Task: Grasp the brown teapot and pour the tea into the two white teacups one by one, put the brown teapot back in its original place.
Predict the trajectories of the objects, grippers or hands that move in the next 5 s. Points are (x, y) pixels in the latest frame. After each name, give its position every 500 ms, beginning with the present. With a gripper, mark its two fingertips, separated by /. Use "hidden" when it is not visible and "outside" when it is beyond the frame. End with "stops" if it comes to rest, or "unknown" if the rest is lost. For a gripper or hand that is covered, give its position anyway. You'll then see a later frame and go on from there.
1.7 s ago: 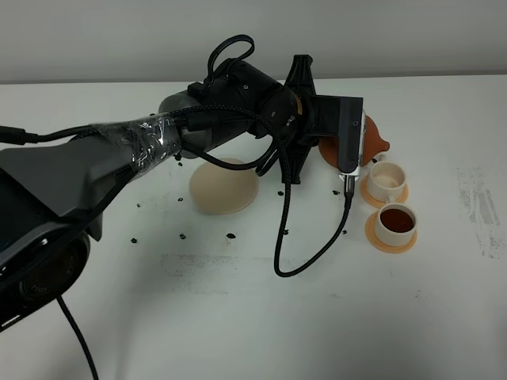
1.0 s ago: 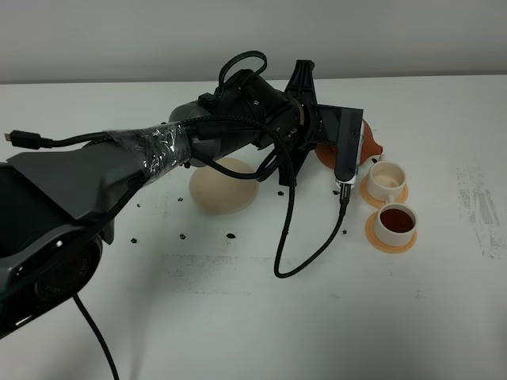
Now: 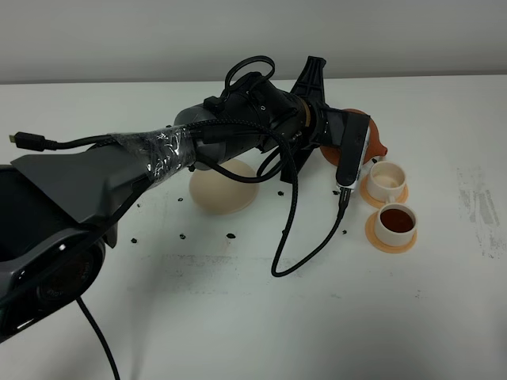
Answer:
brown teapot: (347, 139) (346, 139) (349, 138) (353, 137) (351, 136) (350, 137) (359, 135) (361, 133) (361, 129) (363, 126) (367, 124)
black robot gripper: (314, 131)/(314, 142) (315, 128)/(314, 139) (319, 125)/(317, 135) (323, 122)/(320, 133) (323, 120)/(320, 130) (323, 119)/(319, 128) (333, 116)/(329, 125) (337, 113)/(332, 122) (337, 108)/(332, 117) (341, 104)/(335, 112) (346, 102)/(340, 110)

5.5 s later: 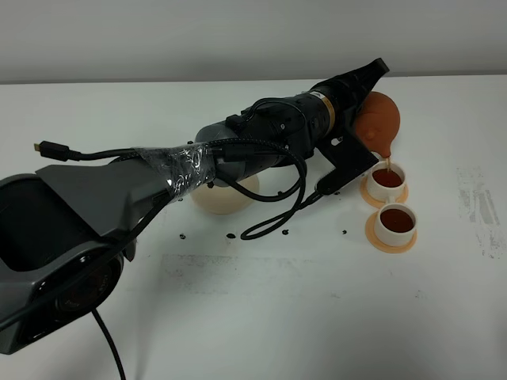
brown teapot: (369, 123) (370, 122) (371, 122) (370, 122) (360, 125) (341, 143) (322, 161) (314, 169) (287, 170) (247, 167) (219, 166)
black robot gripper: (349, 99)/(342, 107) (349, 99)/(343, 106) (350, 98)/(344, 106) (345, 102)/(340, 111) (330, 113)/(327, 123) (310, 142)/(313, 151) (291, 171)/(298, 178) (282, 179)/(289, 186) (254, 182)/(262, 189) (212, 180)/(220, 187) (183, 181)/(191, 189)

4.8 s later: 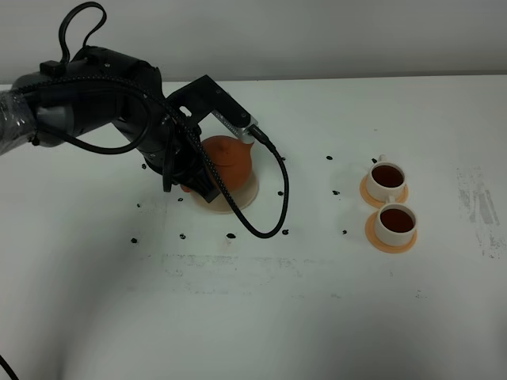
brown teapot: (219, 164) (216, 170) (213, 178) stops
black robot gripper: (184, 179)/(192, 186) (180, 185)/(188, 192) (180, 192)/(188, 199) (178, 193)/(189, 202) (175, 193)/(190, 202) (167, 186)/(186, 195) (114, 164)/(133, 177) outside outside outside outside

